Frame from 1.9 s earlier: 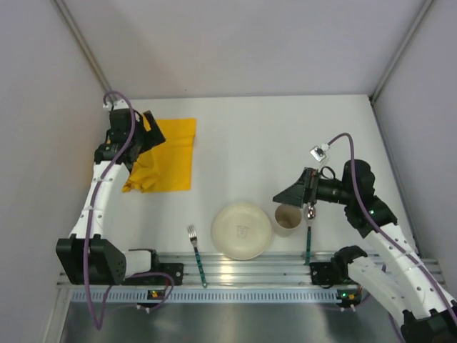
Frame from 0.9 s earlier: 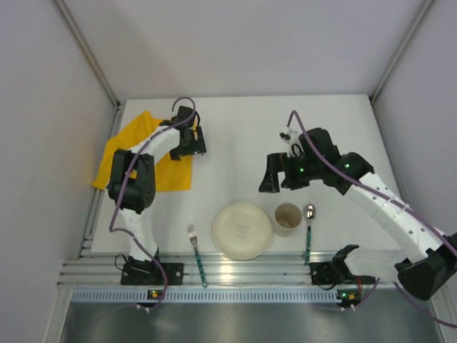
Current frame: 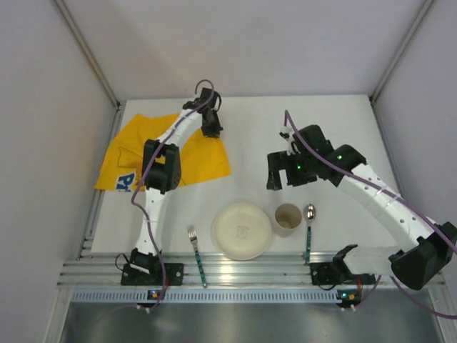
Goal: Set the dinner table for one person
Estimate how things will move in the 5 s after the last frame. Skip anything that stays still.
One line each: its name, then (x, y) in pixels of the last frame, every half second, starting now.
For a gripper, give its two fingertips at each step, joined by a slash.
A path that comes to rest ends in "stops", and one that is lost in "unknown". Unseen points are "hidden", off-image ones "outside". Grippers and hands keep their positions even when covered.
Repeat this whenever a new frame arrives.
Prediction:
yellow printed placemat: (163, 153) (238, 154) (253, 156) (253, 156) (246, 162) stops
beige cup: (287, 219) (287, 219) (287, 219) (287, 219) (287, 219) (282, 188) (298, 142) (301, 129) stops
cream round plate: (242, 231) (242, 231) (242, 231) (242, 231) (242, 231) (242, 231) (242, 231) (242, 231) (242, 231) (264, 210) (245, 161)
robot's left gripper: (219, 137)/(219, 137) (284, 144)/(303, 136) (191, 123)/(212, 114) (191, 165)/(212, 161) (184, 180)/(205, 175) (184, 154)/(206, 148) (187, 181)/(210, 178) (191, 192)/(214, 189) (214, 218)/(233, 220) (238, 207)/(238, 207) (223, 158)/(223, 158)
robot's right gripper: (268, 186)/(292, 180) (276, 191)/(300, 186) (273, 191)/(298, 187) (287, 188)/(315, 184) (294, 212)/(320, 209) (298, 198)/(299, 198) (310, 126)/(311, 126) (297, 132)/(320, 136) (308, 124)/(334, 131) (316, 155)/(343, 161) (320, 166)/(349, 172)

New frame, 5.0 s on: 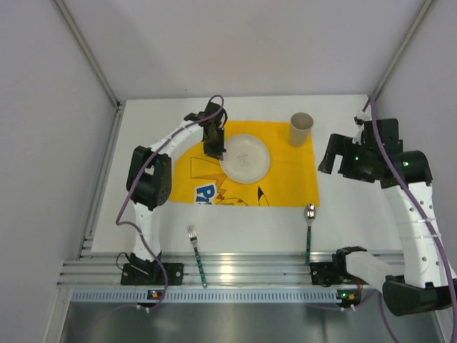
green-handled spoon: (309, 233) (309, 233) (309, 233) (299, 207) (265, 153) (285, 164) stops
green-handled fork: (197, 255) (197, 255) (197, 255) (197, 255) (197, 255) (197, 255) (197, 255) (197, 255) (197, 256) (197, 252) (191, 200)
robot's left gripper: (222, 159)/(222, 159) (205, 163)/(223, 161) (197, 163)/(215, 161) (189, 159)/(207, 157) (181, 156)/(202, 153) (174, 172)/(197, 167) (176, 200)/(197, 194) (182, 230)/(203, 227) (184, 258)/(204, 255) (198, 257)/(199, 257) (188, 203)/(190, 202)
robot's right gripper: (320, 168)/(348, 174) (303, 225)/(329, 232) (299, 239)/(317, 242) (305, 228)/(306, 228) (264, 156)/(265, 156) (289, 169)/(290, 169) (277, 172)/(294, 169) (272, 162)/(294, 159) (285, 187)/(309, 184) (289, 190)/(313, 186) (290, 191)/(316, 187)

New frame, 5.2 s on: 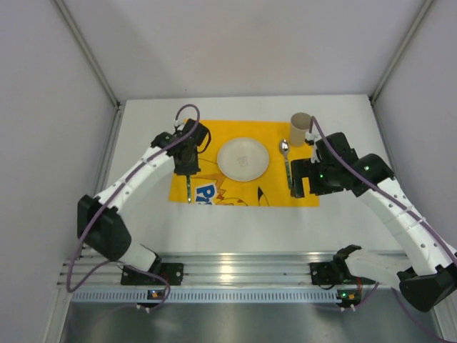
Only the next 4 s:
green-handled fork: (188, 176) (196, 155) stops
robot's left gripper: (187, 174)/(189, 173) (196, 155)/(198, 155) (186, 149)/(208, 150) (176, 137)/(197, 129) (169, 154)/(188, 143) (153, 190)/(176, 180) (180, 187)/(200, 179) (173, 155)/(197, 154) (162, 158)/(188, 157)
robot's right gripper: (292, 193)/(318, 189) (295, 193)/(322, 191) (293, 181)/(320, 179) (300, 173)/(323, 169) (278, 190)/(293, 184) (271, 187)/(289, 185) (301, 200)/(323, 196) (313, 204)/(335, 204) (317, 204)/(340, 205)

